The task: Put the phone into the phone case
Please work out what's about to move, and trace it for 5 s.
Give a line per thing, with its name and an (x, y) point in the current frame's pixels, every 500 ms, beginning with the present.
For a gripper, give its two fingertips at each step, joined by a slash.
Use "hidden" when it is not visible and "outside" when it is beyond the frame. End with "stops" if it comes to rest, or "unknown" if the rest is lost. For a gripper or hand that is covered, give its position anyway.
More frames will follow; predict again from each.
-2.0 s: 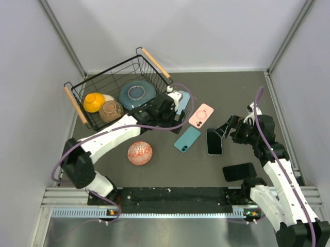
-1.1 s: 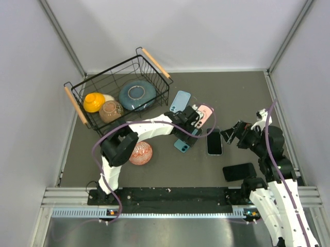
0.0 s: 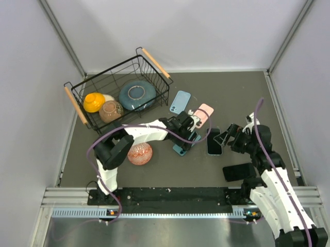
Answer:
teal phone: (187, 143) (187, 151) (189, 153) (188, 148) (190, 132) (189, 139) (184, 139) (181, 135) (181, 134) (179, 126) (171, 123)
robot's left gripper: (179, 143)/(189, 149) (181, 151)/(190, 157) (182, 153)/(192, 158) (180, 152)/(190, 156) (164, 120)/(178, 123) (162, 126)/(172, 124) (172, 140)/(178, 134) (175, 142)/(179, 136) (179, 139)/(179, 139) (179, 134)/(179, 133) (167, 129)/(167, 129)
robot's right gripper: (215, 138)/(227, 143) (201, 144)/(208, 149) (196, 145)/(201, 149) (194, 142)/(194, 142) (194, 122)/(195, 122) (190, 138)/(191, 137) (184, 144)/(184, 144) (181, 142)/(181, 142) (180, 143)/(180, 142) (185, 150)/(189, 140) (210, 109)/(224, 108)

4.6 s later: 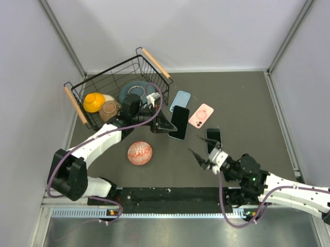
teal phone: (179, 122) (167, 123) (156, 123) (154, 123) (153, 122) (153, 122) (151, 122) (150, 121) (150, 121) (151, 122) (153, 123)
light blue phone case: (180, 102) (180, 102) (180, 102) (180, 103) (179, 103) (180, 103) (185, 95) (186, 122) (185, 143) (183, 155) (181, 155)
robot's left gripper: (177, 129)/(177, 129) (162, 129)/(162, 129) (153, 132)/(154, 132) (152, 132)/(152, 132) (151, 132)/(152, 132) (151, 132)/(151, 132) (150, 131)/(150, 131) (149, 130)/(149, 130) (148, 130)/(149, 130) (149, 130)/(150, 130) (151, 131)/(151, 131)
robot's right gripper: (189, 148)/(196, 136) (208, 108)/(222, 109) (199, 107)/(215, 112) (184, 102)/(191, 104) (185, 103)/(189, 105) (187, 104)/(187, 104) (193, 93)/(193, 93) (186, 120)/(186, 120) (175, 147)/(175, 147) (178, 152)/(175, 149) (164, 140)/(165, 130)

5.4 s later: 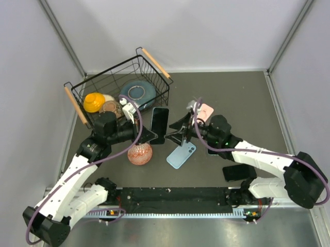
teal phone: (159, 126) (163, 128) (166, 129) (178, 128) (184, 146) (187, 153) (186, 151) (183, 147) (185, 146) (187, 152) (185, 152)
robot's left gripper: (157, 135)/(157, 135) (161, 137)/(161, 137) (159, 136)/(163, 139) (154, 133)/(161, 136) (160, 136)/(160, 136) (163, 141)/(163, 141) (164, 145)/(164, 145) (165, 151)/(165, 151) (171, 157)/(171, 157) (174, 159)/(174, 159) (172, 150)/(172, 150)
robot's right gripper: (165, 135)/(169, 126) (165, 129)/(166, 125) (166, 131)/(166, 130) (178, 128)/(178, 128) (189, 148)/(189, 148) (188, 154)/(188, 154) (188, 153)/(188, 153) (186, 147)/(186, 147) (187, 145)/(187, 145) (190, 152)/(190, 152) (187, 152)/(187, 152)

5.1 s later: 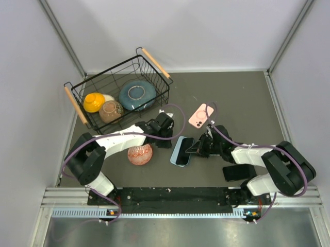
teal phone: (185, 151) (183, 149) (180, 147) (179, 147) (180, 147) (181, 147) (181, 147) (180, 147) stops
robot's right gripper: (187, 152)/(187, 152) (186, 149)/(186, 149) (181, 148)/(182, 148) (181, 148)/(181, 148) (182, 142)/(187, 145) (185, 143)/(192, 147) (183, 144)/(189, 147) (181, 143)/(186, 147) (181, 144)/(183, 147) stops

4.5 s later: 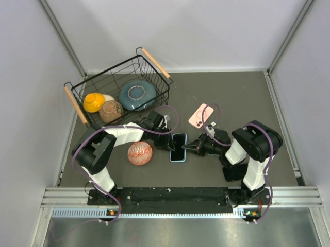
teal phone: (178, 148) (178, 148) (178, 148) (180, 138) (180, 135) (180, 133) (181, 133) (181, 134) (179, 136) (178, 142) (178, 145)
light blue phone case: (178, 148) (178, 148) (178, 148) (180, 138) (180, 135) (180, 133) (181, 133) (181, 134) (179, 136) (178, 142) (178, 145)
robot's left gripper: (171, 150)/(175, 150) (171, 151)/(175, 150) (171, 151)/(175, 151) (167, 139)/(177, 138) (175, 140)/(179, 139) (178, 137)/(179, 137) (179, 136)/(179, 136) (178, 137)/(178, 137) (176, 139)/(177, 139) (176, 146)/(176, 146) (176, 148)/(176, 148)
robot's right gripper: (183, 147)/(183, 147) (181, 145)/(183, 148) (182, 147)/(182, 148) (185, 136)/(185, 136) (185, 135)/(185, 135) (186, 138)/(186, 138) (187, 142)/(187, 142) (186, 144)/(186, 144) (187, 142)/(188, 143) (186, 137)/(188, 136) (184, 131)/(185, 131)

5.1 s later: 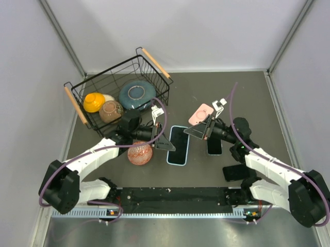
teal phone: (178, 146) (179, 144) (179, 145) (181, 135) (181, 135) (180, 137) (181, 143) (181, 145) stops
light blue phone case: (178, 146) (179, 144) (179, 145) (181, 135) (181, 135) (180, 137) (181, 143) (181, 145) stops
robot's left gripper: (175, 149)/(176, 149) (176, 147)/(176, 147) (176, 147)/(177, 147) (178, 138)/(179, 138) (178, 138)/(179, 138) (177, 140)/(178, 140) (179, 147)/(180, 146) (177, 148)/(183, 147) (170, 136)/(185, 136) (179, 118)/(194, 124) (189, 116)/(202, 123)
robot's right gripper: (184, 130)/(185, 130) (185, 129)/(186, 129) (185, 133)/(186, 133) (185, 146)/(186, 146) (186, 147)/(186, 147) (191, 145)/(198, 148) (199, 148)/(213, 152) (204, 147)/(218, 152) (205, 147)/(219, 152) (206, 146)/(221, 151) (209, 147)/(222, 150)

